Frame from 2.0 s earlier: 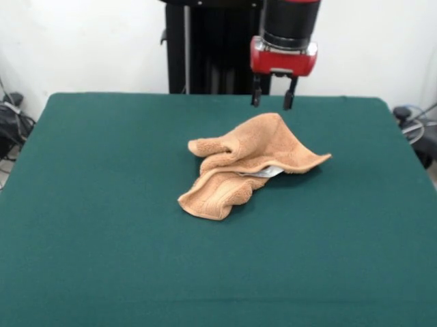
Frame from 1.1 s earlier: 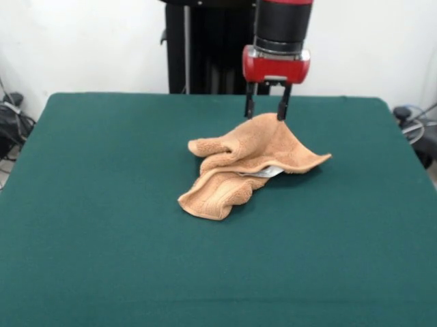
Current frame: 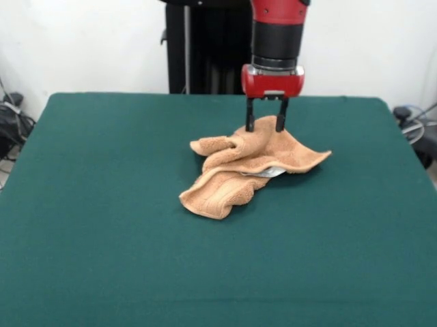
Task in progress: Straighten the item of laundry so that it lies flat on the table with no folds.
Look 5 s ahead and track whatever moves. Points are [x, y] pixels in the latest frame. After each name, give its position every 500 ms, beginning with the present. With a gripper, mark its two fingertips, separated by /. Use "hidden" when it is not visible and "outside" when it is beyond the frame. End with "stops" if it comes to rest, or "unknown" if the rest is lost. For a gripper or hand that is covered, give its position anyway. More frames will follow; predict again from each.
gripper: [275, 132]/[253, 132] [280, 126]/[260, 127] [292, 123]/[271, 124] [289, 123]/[269, 124] [286, 122]/[272, 122] [279, 122]/[279, 122] [271, 123]/[271, 123] [277, 122]/[256, 122] [276, 120]/[255, 120] [262, 121]/[241, 121] [264, 120]/[243, 121]

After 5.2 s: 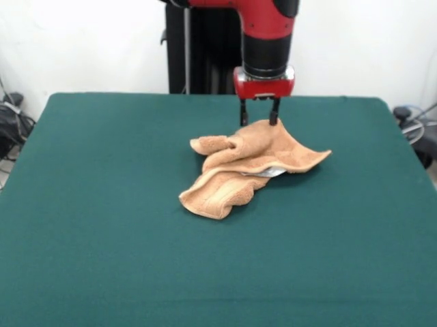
gripper: [268, 126]/[247, 127] [282, 131]/[261, 133] [293, 132]/[272, 135] [288, 138]/[288, 138] [288, 125]/[287, 126] [297, 118]/[275, 121] [300, 112]/[278, 115] [309, 95]/[288, 100] [308, 84]/[287, 88] [305, 73]/[285, 78] [310, 67]/[292, 73]

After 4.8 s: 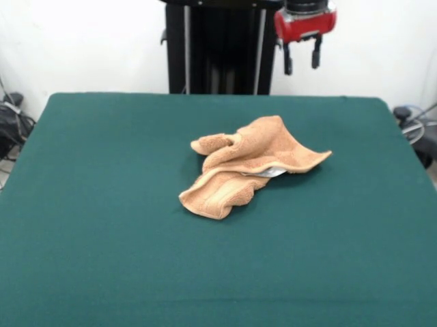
gripper: [311, 70]/[292, 75] [306, 63]/[288, 69] [301, 36]/[282, 41] [334, 9]/[314, 9] outside outside outside outside outside outside outside

